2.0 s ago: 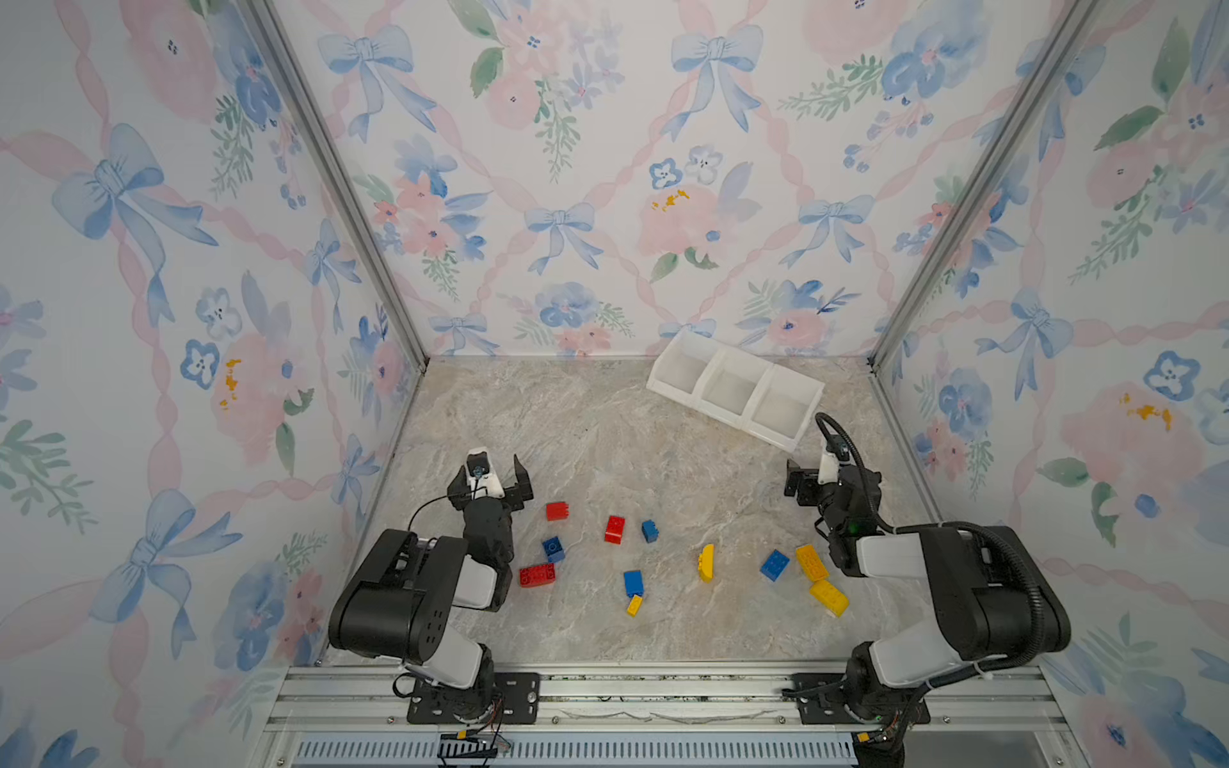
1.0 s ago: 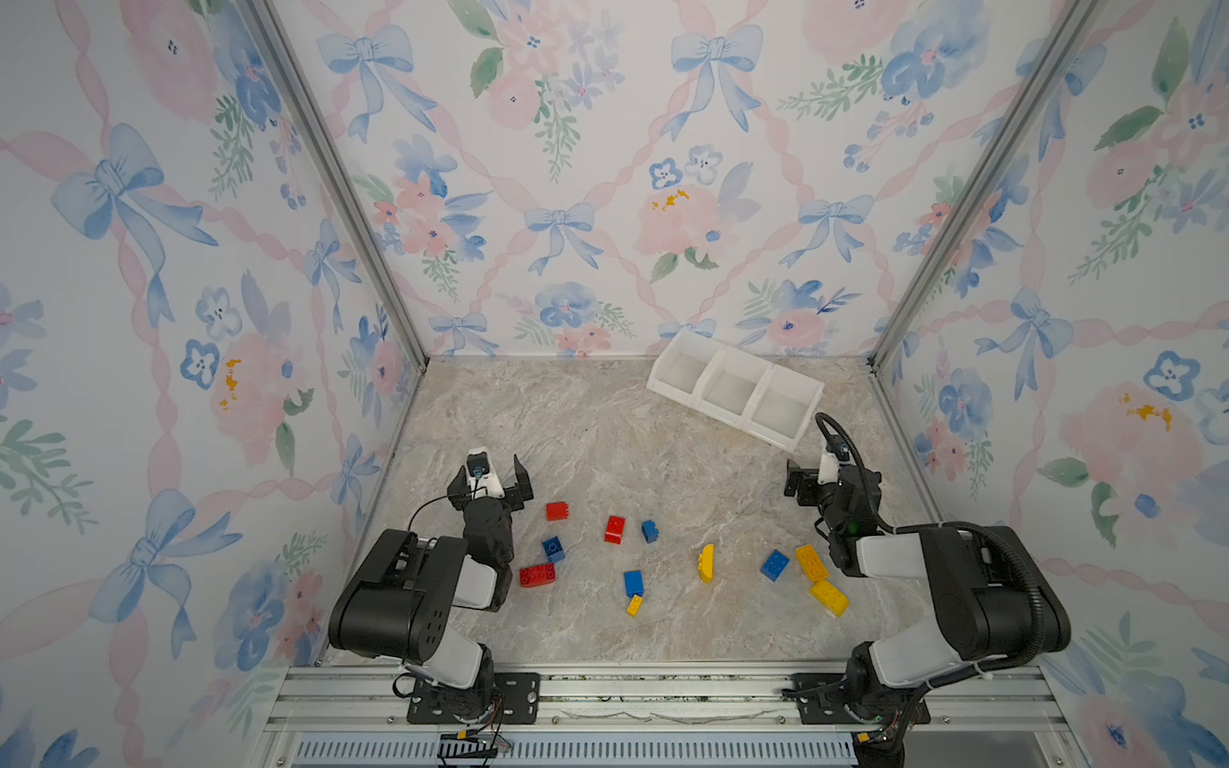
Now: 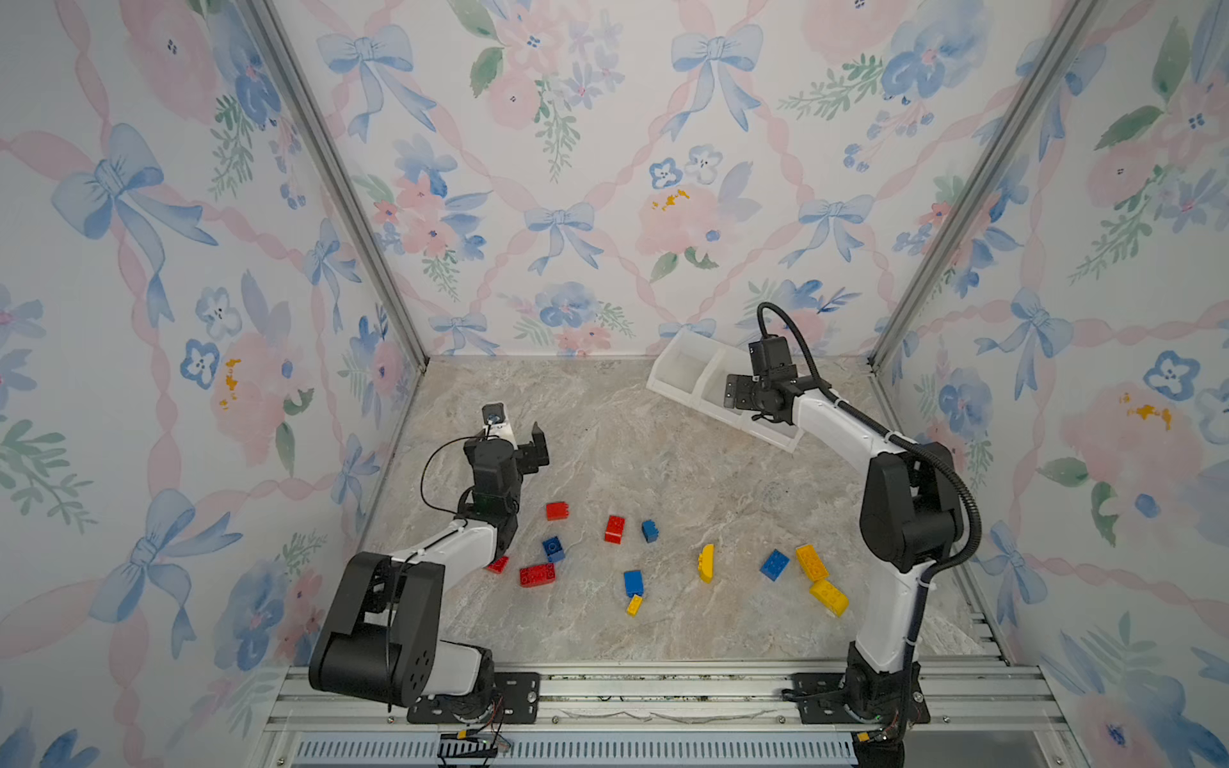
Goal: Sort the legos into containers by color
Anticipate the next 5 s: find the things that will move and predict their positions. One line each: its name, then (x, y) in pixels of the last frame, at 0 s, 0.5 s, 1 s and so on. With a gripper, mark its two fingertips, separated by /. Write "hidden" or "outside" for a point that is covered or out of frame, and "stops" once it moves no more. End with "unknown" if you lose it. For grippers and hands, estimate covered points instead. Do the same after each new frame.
white three-compartment tray: (735, 390) (735, 390) (734, 390) (725, 399) (699, 419) (669, 433) (655, 440) stops
robot's left gripper: (489, 431)/(537, 426) (505, 433)/(551, 429) (515, 433)/(561, 430) (512, 431)/(559, 427) (507, 444)/(554, 439) (502, 451)/(550, 446) (501, 452)/(549, 446) (505, 457)/(552, 450) (512, 458)/(559, 452) stops
robot's right gripper: (733, 390)/(777, 395) (739, 399)/(772, 407) (746, 401)/(763, 405) (750, 407)/(759, 409) (719, 433)/(729, 434) (685, 448)/(695, 449) (675, 454)/(689, 455) (680, 449)/(714, 452) (773, 503)/(808, 512) (799, 541)/(836, 554) (794, 549)/(830, 561)

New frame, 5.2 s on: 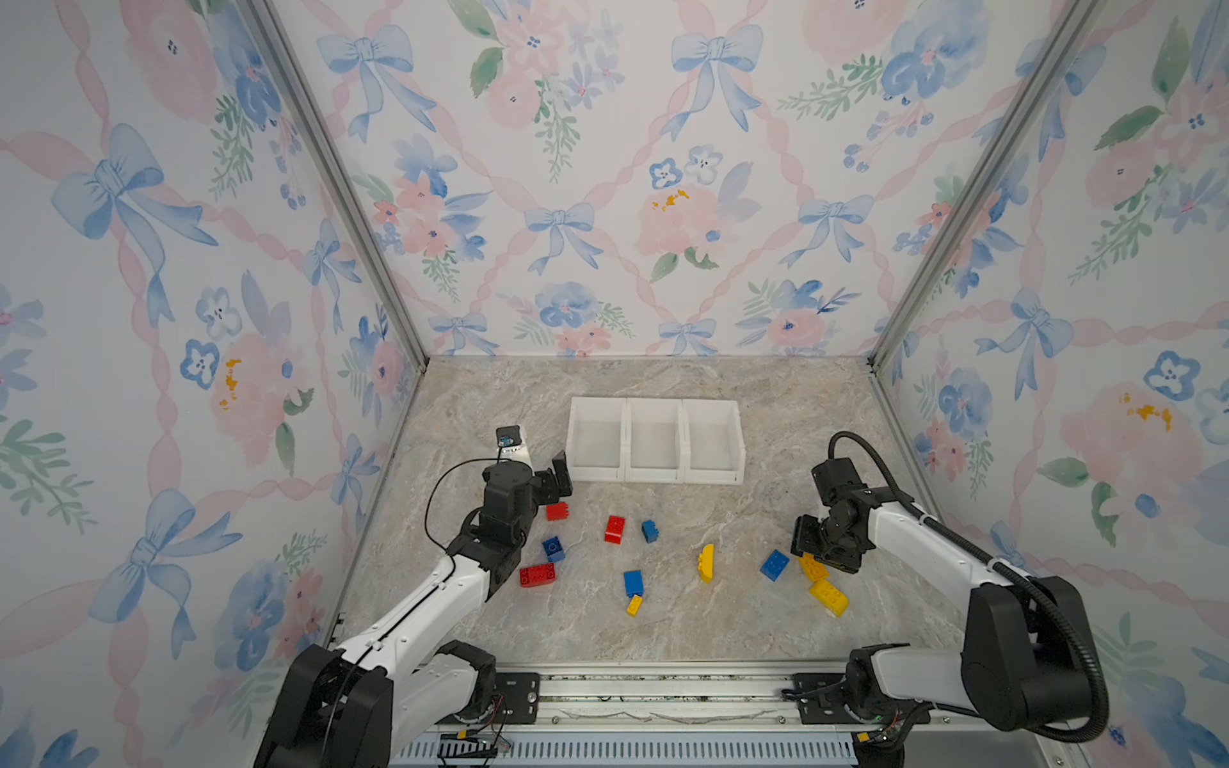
long yellow lego brick: (812, 563) (810, 564) (802, 555) (766, 490) (727, 450) (709, 442) stops
robot's left gripper: (516, 460)/(564, 455) (516, 460)/(564, 455) (517, 461)/(564, 455) (521, 482)/(566, 474) (525, 496)/(569, 486) (523, 497)/(568, 487) (522, 497)/(568, 487) (526, 487)/(568, 481) (536, 496)/(568, 494) (543, 506)/(574, 506) (545, 512)/(573, 512)
robot's right gripper: (794, 551)/(828, 562) (790, 556)/(818, 565) (792, 557)/(809, 562) (752, 481)/(768, 483) (711, 441)/(726, 443) (695, 434)/(711, 435) (692, 432)/(716, 435) (703, 427)/(737, 432) (715, 447)/(752, 454) stops

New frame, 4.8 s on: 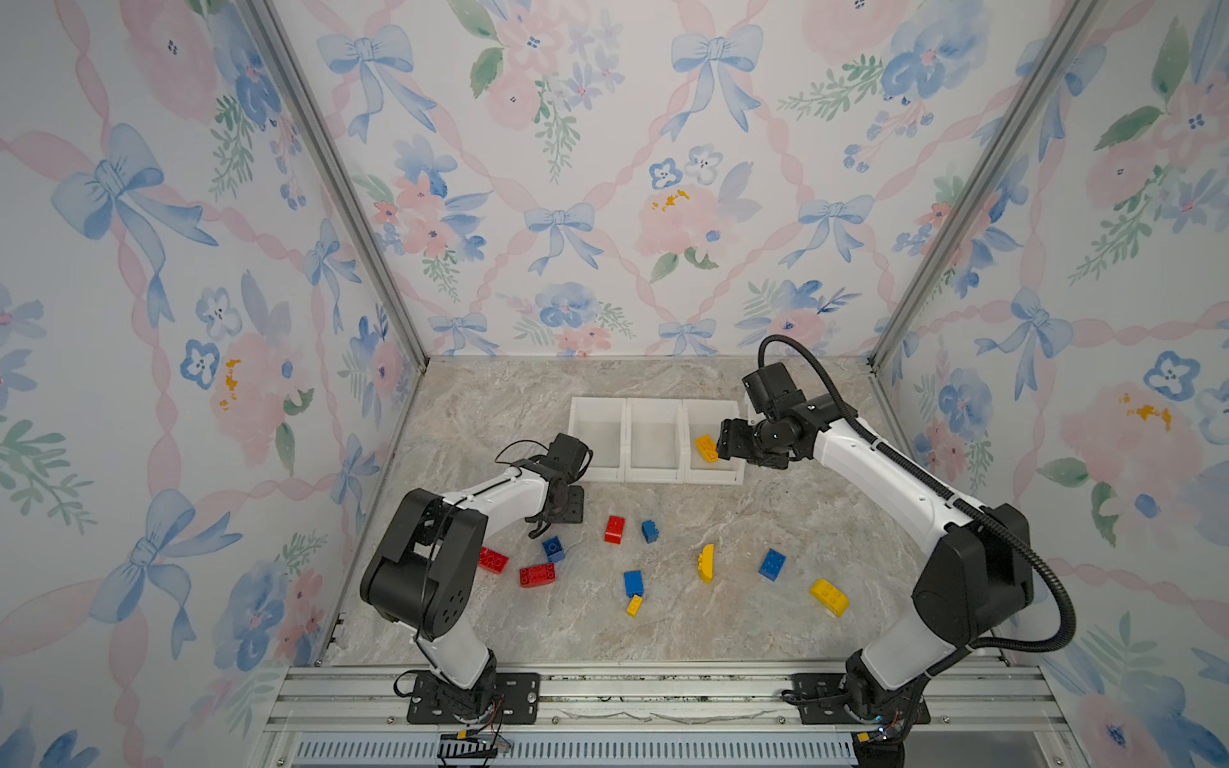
robot's left gripper: (544, 512)/(574, 512) (550, 511)/(570, 511) (549, 502)/(567, 502) (561, 473)/(580, 474) (585, 431)/(603, 431) (592, 445)/(609, 446) (587, 445)/(616, 447) (584, 432)/(615, 432) (570, 439)/(606, 438) (559, 456)/(598, 452) (556, 465)/(596, 459)
robot's right gripper: (717, 448)/(753, 455) (717, 448)/(753, 456) (717, 448)/(753, 456) (718, 455)/(757, 464) (723, 464)/(767, 475) (727, 470)/(772, 481) (729, 472)/(774, 484) (732, 486)/(777, 500) (746, 524)/(789, 540) (756, 547)/(796, 565) (754, 552)/(787, 568)

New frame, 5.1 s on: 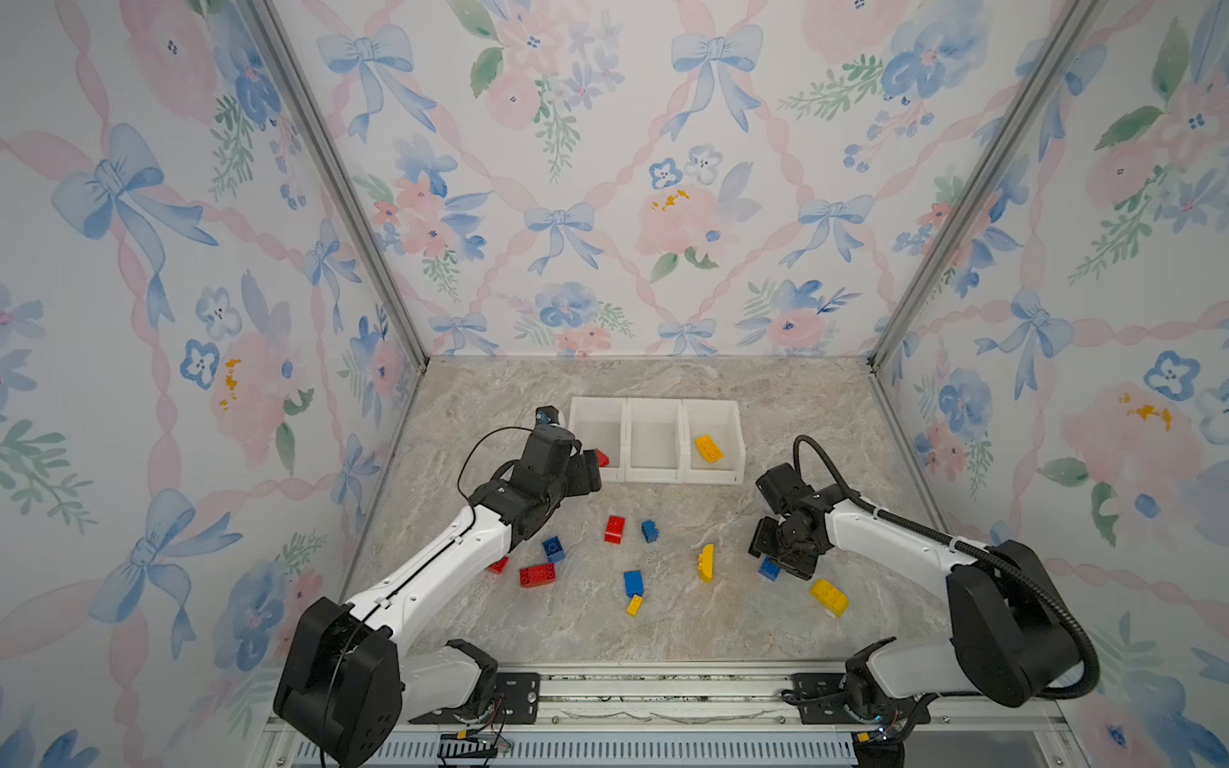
blue lego brick: (772, 564) (770, 566) (757, 545) hidden hidden hidden (645, 451) stops
robot's left gripper: (556, 466)/(597, 461) (554, 478)/(595, 471) (550, 481)/(592, 473) (549, 485)/(591, 477) (546, 495)/(589, 486) (545, 495)/(589, 486) (545, 495)/(589, 486) (545, 495)/(589, 486) (542, 505)/(584, 495) (537, 515)/(579, 504) (538, 534)/(577, 525)
robot's right gripper: (754, 554)/(786, 569) (761, 560)/(779, 568) (747, 539)/(764, 545) (700, 478)/(716, 480) (664, 446)/(679, 446) (637, 434)/(652, 434) (637, 444)/(652, 445) (633, 444)/(656, 444) (639, 444)/(668, 445) (654, 459)/(692, 460) (671, 476)/(712, 478)

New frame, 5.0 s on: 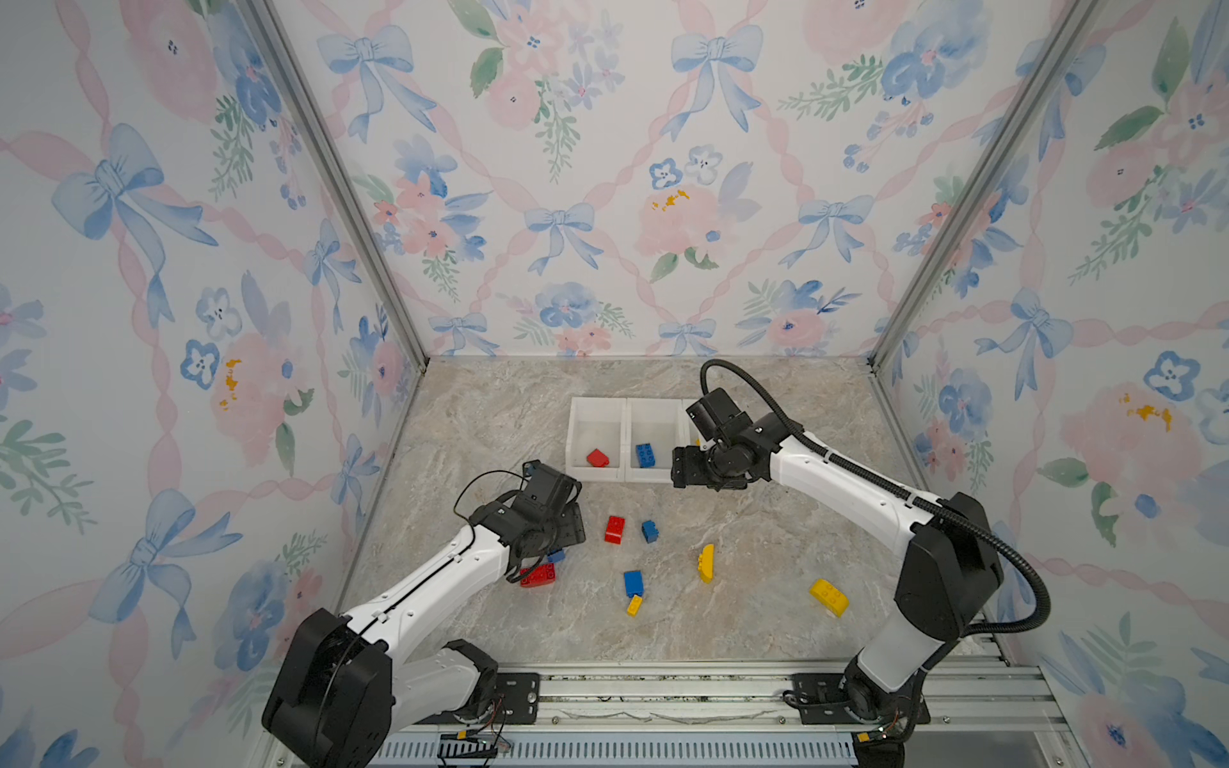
dark blue square lego brick: (553, 549) (553, 549) hidden hidden hidden hidden hidden hidden hidden hidden (659, 438)
robot's left gripper: (538, 534)/(577, 525) (540, 543)/(575, 535) (542, 548)/(572, 542) (546, 550)/(568, 546) (552, 550)/(566, 548) (588, 497)/(602, 495) (631, 459)/(646, 459) (661, 441)/(675, 442) (662, 430)/(680, 432) (657, 429)/(684, 432) (650, 427)/(683, 429)
robot's right gripper: (671, 476)/(712, 478) (674, 484)/(715, 486) (674, 487)/(716, 490) (675, 487)/(716, 490) (679, 488)/(721, 491) (688, 497)/(737, 503) (703, 493)/(751, 502) (715, 486)/(763, 497) (734, 479)/(782, 494) (739, 488)/(786, 505) (777, 526)/(823, 555)

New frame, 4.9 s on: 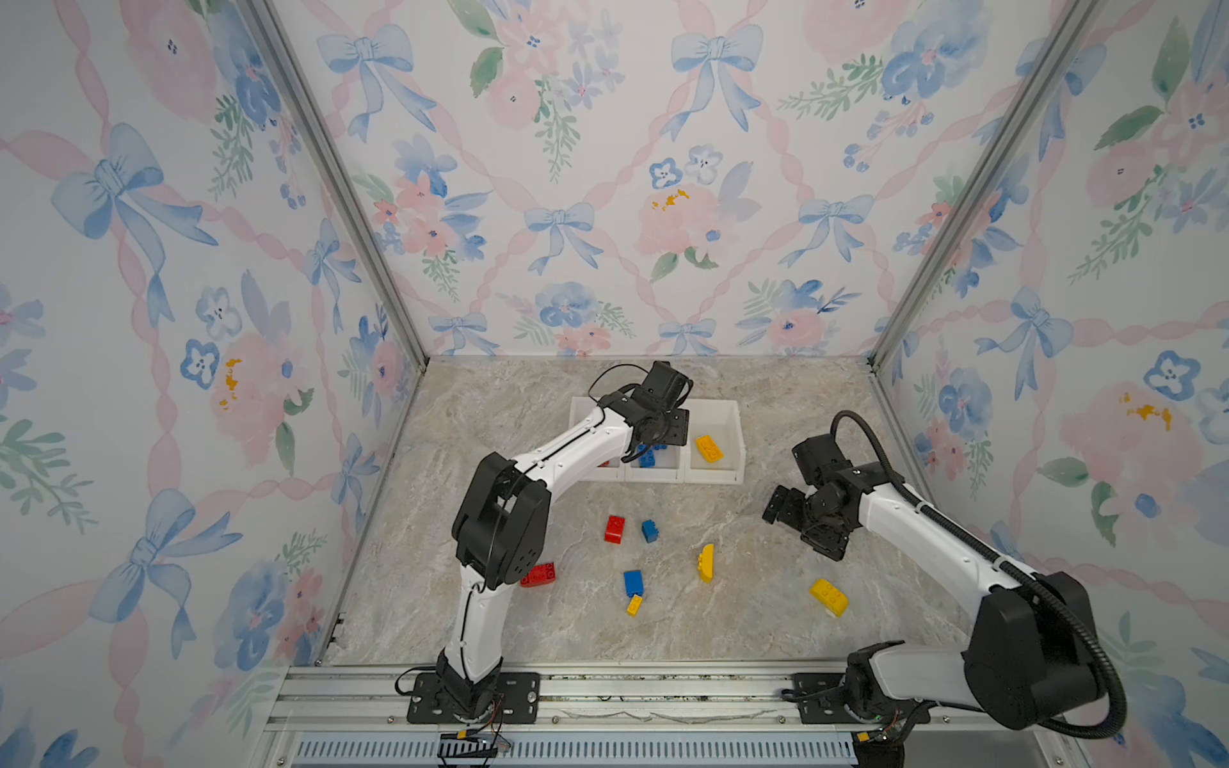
long yellow lego brick: (830, 595) (830, 595) (830, 595) (826, 598) (819, 603) (815, 603) (806, 603) (796, 593) (777, 550) (746, 492) (729, 467)
robot's left gripper: (652, 426)/(683, 429) (643, 435)/(678, 438) (641, 439)/(677, 443) (638, 445)/(675, 449) (634, 449)/(672, 451) (632, 449)/(669, 452) (625, 452)/(663, 455) (617, 457)/(656, 459) (604, 469)/(644, 469) (580, 472)/(621, 469) (570, 470)/(611, 465)
robot's right gripper: (768, 520)/(814, 547) (795, 543)/(840, 577) (800, 553)/(845, 587) (786, 564)/(833, 595) (780, 580)/(832, 603) (787, 580)/(836, 602) (787, 591)/(816, 603) (788, 591)/(806, 598) (767, 540)/(784, 546) (731, 474)/(747, 476) (701, 432)/(716, 434)

